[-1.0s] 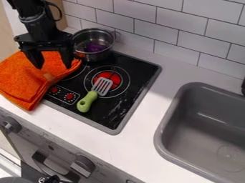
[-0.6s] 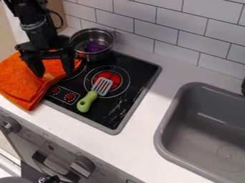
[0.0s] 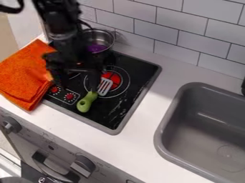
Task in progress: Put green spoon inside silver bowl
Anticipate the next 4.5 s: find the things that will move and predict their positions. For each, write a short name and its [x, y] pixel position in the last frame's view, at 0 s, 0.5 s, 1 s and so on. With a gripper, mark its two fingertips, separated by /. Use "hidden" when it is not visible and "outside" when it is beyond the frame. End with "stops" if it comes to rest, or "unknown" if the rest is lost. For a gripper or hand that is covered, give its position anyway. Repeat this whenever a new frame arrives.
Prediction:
green-handled slotted spatula: [95, 94] [95, 94] [93, 91] [85, 75] [80, 45] [86, 38] [93, 37] [91, 42] stops
black robot gripper: [63, 88]/[93, 92] [72, 96]/[100, 99] [76, 97]/[98, 98] [78, 82]/[93, 81] [75, 55]/[89, 49] [83, 47]/[95, 40] [90, 44]/[101, 36] [84, 51]/[107, 36] [72, 54]/[99, 42] [53, 65]/[82, 62]

